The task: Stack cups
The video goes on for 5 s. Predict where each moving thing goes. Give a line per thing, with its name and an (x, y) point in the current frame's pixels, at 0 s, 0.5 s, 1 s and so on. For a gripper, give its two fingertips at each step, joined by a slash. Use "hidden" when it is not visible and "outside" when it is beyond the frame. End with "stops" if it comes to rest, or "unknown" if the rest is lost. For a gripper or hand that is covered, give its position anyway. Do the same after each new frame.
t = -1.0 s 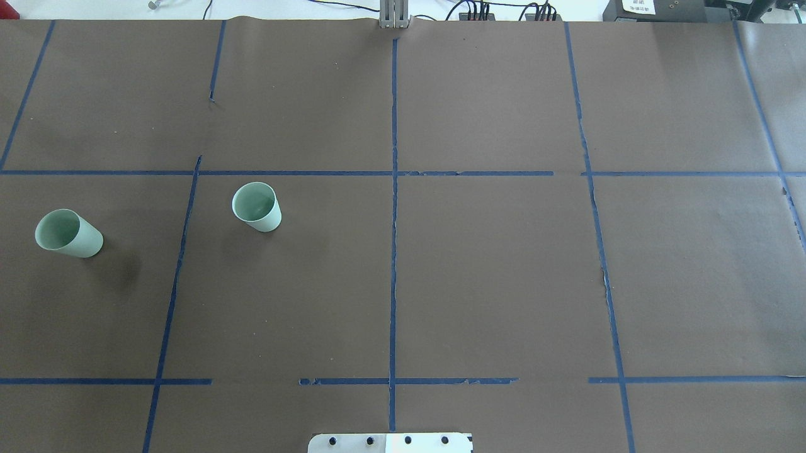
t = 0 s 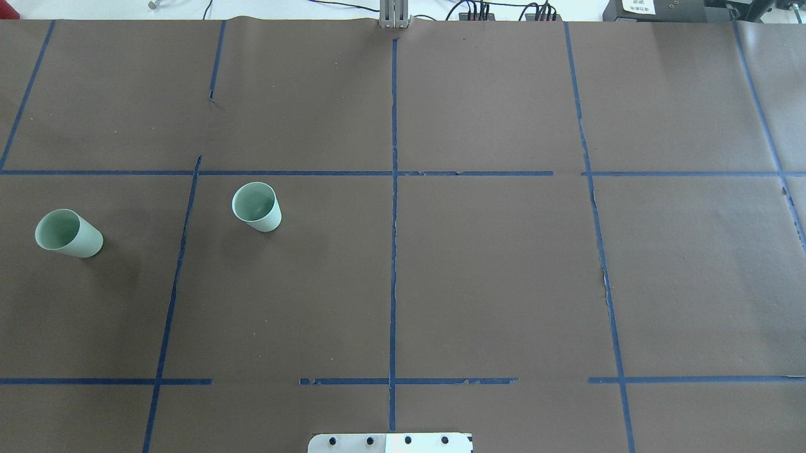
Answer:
pale green cup: (69, 234) (69, 234) (69, 234) (69, 234) (69, 234) (65, 229) (54, 213) (67, 201) (175, 181) (238, 182) (245, 189)
robot's left gripper: outside outside outside/(33, 206) (11, 233)/(55, 229) (21, 241)/(66, 238) (47, 243)/(58, 242) (45, 229)/(46, 229) (48, 178)/(51, 177) (167, 172)/(169, 171) (223, 193)/(225, 192) (226, 198)/(228, 198)

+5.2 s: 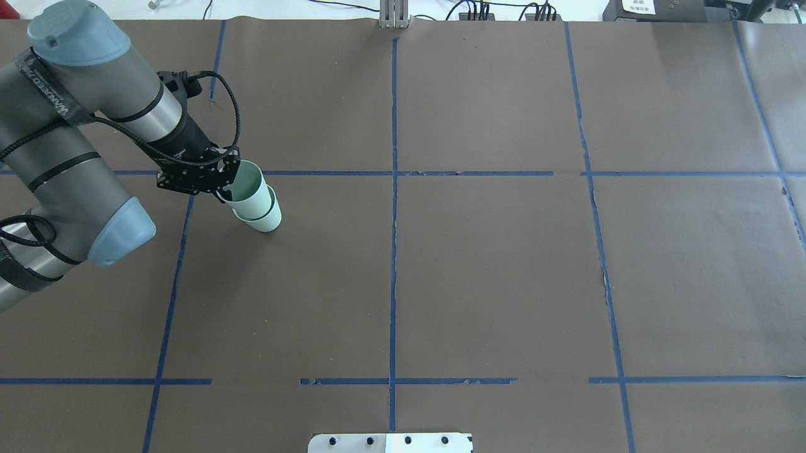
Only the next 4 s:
robot's left gripper: (226, 199)/(227, 199) (224, 199)/(228, 198) (190, 185)/(236, 172) (83, 141)/(135, 134) outside outside outside outside outside

